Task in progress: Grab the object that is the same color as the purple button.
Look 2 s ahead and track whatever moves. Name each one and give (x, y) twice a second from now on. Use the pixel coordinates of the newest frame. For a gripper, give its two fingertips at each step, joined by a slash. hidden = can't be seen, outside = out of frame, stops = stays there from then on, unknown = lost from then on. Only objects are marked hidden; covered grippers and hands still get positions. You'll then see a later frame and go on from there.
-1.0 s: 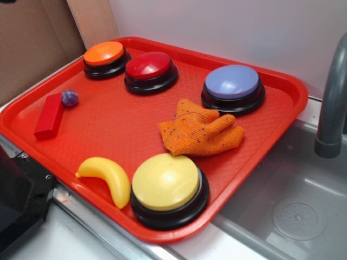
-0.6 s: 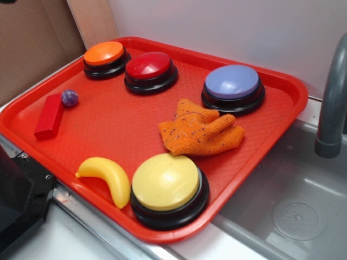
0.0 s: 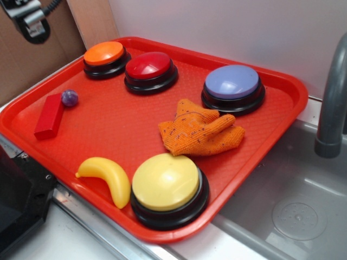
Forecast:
robot's right gripper: (31, 22)/(47, 38) (60, 44)/(62, 66) (73, 65)/(70, 86) (85, 87)/(80, 108) (84, 95)/(79, 112)

